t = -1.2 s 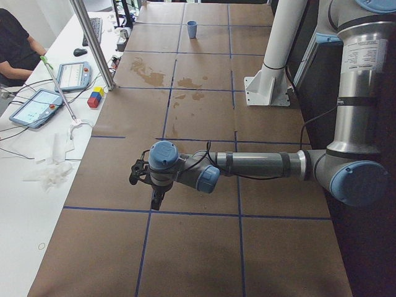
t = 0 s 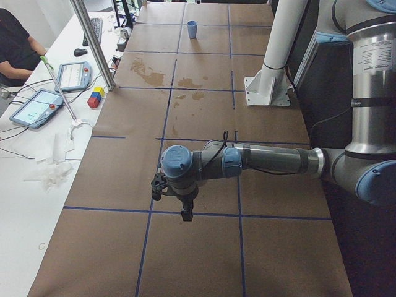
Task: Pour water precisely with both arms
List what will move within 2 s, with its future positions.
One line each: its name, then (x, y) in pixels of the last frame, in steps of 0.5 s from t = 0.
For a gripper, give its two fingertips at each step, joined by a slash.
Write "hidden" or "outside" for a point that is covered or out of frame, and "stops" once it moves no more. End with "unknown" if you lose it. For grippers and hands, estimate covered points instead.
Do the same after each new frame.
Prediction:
robot's left gripper: (190, 216)/(192, 193) (183, 209)/(186, 186) (180, 208)/(185, 186) (181, 210)/(185, 188) (183, 211)/(187, 188)

